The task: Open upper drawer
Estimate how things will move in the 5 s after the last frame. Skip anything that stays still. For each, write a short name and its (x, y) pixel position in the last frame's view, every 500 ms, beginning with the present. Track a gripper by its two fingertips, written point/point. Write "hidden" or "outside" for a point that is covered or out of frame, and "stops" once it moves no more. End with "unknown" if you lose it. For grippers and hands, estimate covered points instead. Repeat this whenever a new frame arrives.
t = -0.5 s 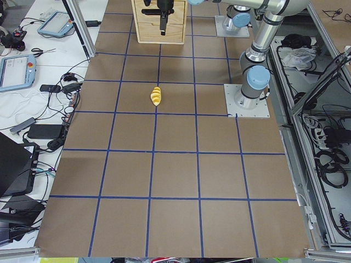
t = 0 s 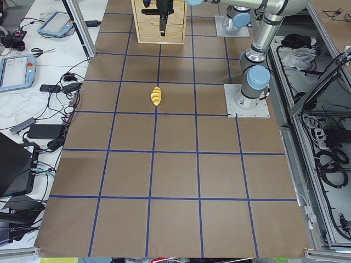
black two-finger gripper: (162, 36)/(162, 32) (165, 37)/(165, 33) (167, 38)/(167, 34) (165, 38)/(165, 34) (160, 33)/(160, 28) (155, 27)/(155, 23) (155, 26)/(155, 22) (157, 25)/(157, 22) (157, 27)/(157, 23) stops

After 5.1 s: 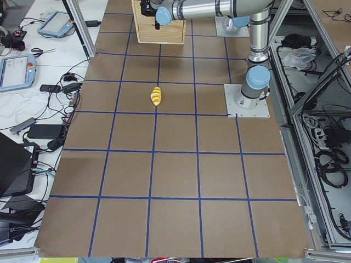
upper wooden drawer with black handle: (159, 10) (159, 13) (159, 16) (159, 18) (159, 20) (159, 21) (159, 23) (158, 24) stops
black two-finger gripper: (157, 30)/(157, 26) (157, 33)/(157, 29) (156, 37)/(156, 33) (156, 39)/(156, 35) (156, 41)/(156, 37) (155, 43)/(155, 39) (155, 46)/(155, 42) (156, 48)/(156, 44) (157, 51)/(157, 47) (158, 45)/(158, 41) (158, 40)/(158, 35)

